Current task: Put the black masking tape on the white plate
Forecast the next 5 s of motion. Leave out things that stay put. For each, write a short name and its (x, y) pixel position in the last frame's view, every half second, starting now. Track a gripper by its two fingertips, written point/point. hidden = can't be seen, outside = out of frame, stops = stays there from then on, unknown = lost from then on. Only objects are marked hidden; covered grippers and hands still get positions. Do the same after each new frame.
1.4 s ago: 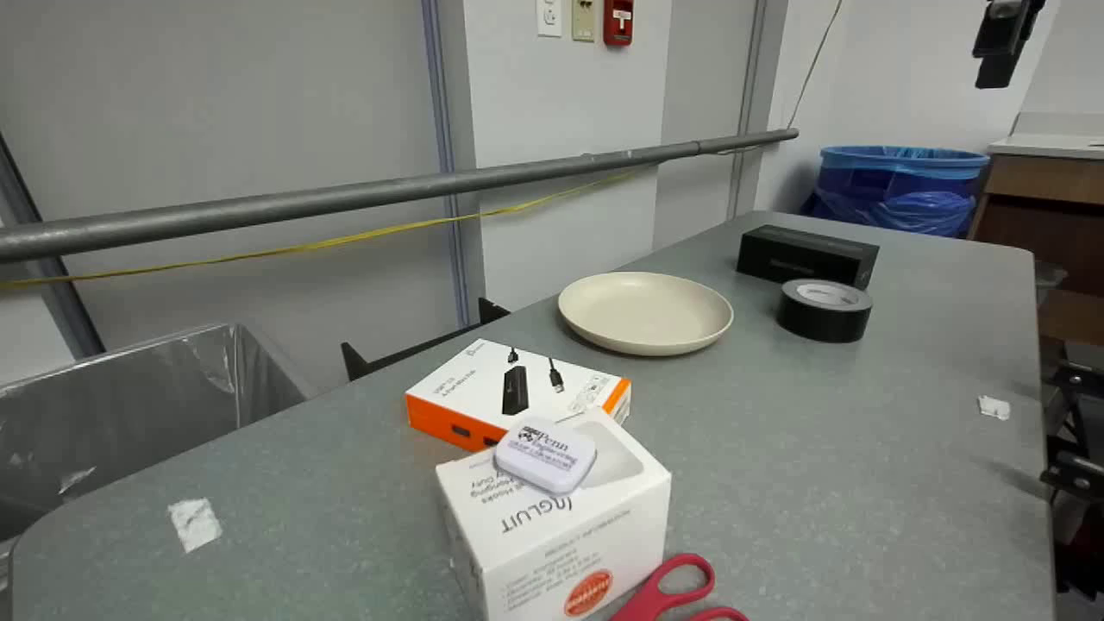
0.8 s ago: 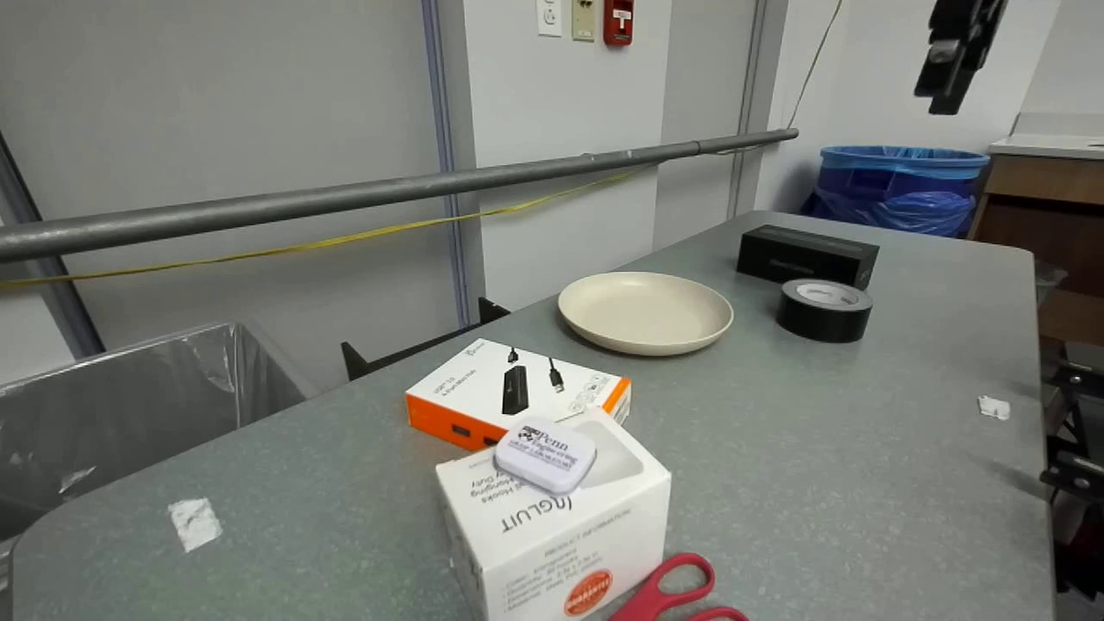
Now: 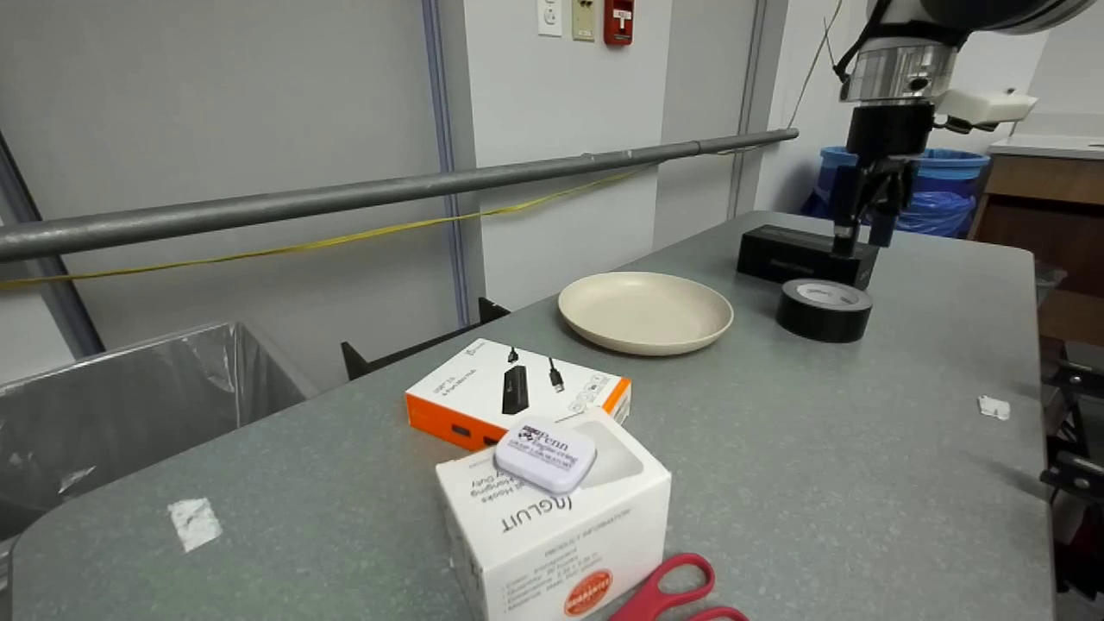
black tape roll: (825, 310) (825, 310) (825, 310) (824, 310) (821, 306) (813, 293) (782, 247) (763, 230) (744, 234) (709, 260) (673, 285)
robot gripper: (842, 252)/(880, 245) (825, 270)/(869, 263) (809, 288)/(858, 281) (794, 303)/(844, 296) (788, 308)/(819, 301) (777, 300)/(793, 294) (749, 248)/(764, 244) (727, 230)/(743, 227) (708, 235)/(724, 231) (673, 261)/(689, 257) (638, 288)/(654, 283)

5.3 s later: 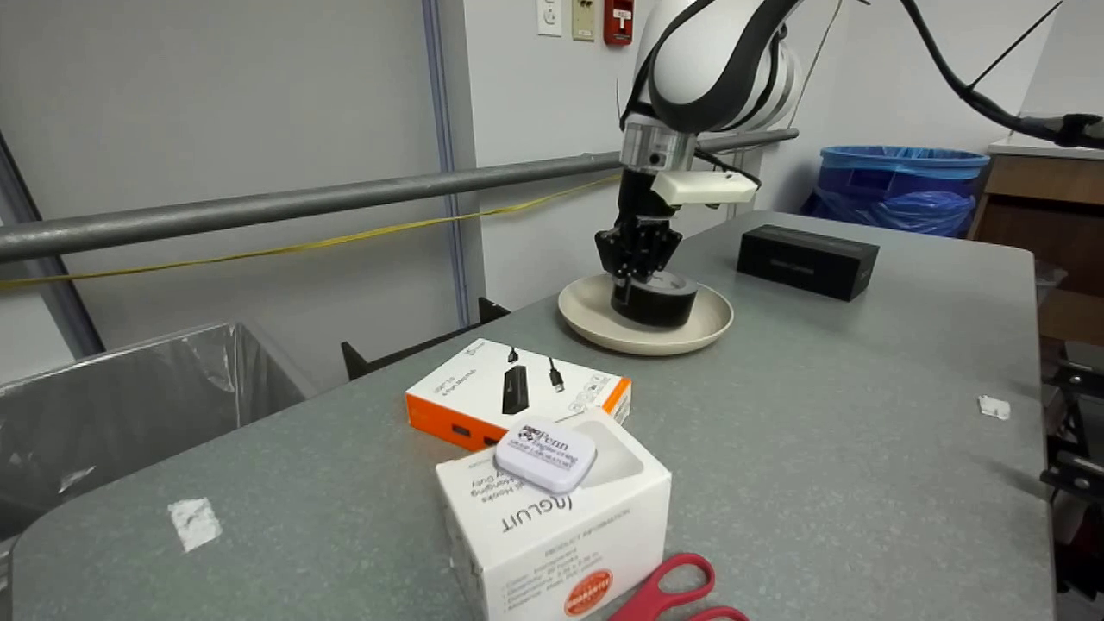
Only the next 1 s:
robot gripper: (619, 302)/(635, 297) (600, 302)/(631, 295) (587, 294)/(632, 287)

